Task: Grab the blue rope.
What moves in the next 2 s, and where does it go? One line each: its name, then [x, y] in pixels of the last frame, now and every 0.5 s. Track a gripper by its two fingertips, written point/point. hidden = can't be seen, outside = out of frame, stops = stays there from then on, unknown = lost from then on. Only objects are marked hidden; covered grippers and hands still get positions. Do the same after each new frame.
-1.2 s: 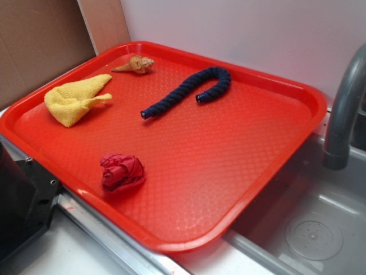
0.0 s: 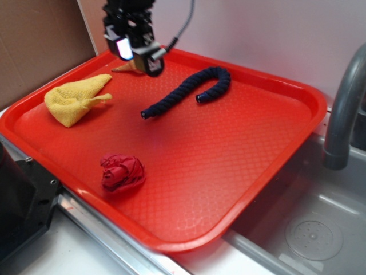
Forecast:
dark blue rope: [193, 89] [193, 89] [189, 89] [183, 89] [180, 89]
black robot gripper: [124, 59]/[153, 74] [152, 89]/[175, 113] [155, 95]/[175, 117] [152, 96]/[170, 111] [150, 96]/[167, 108]

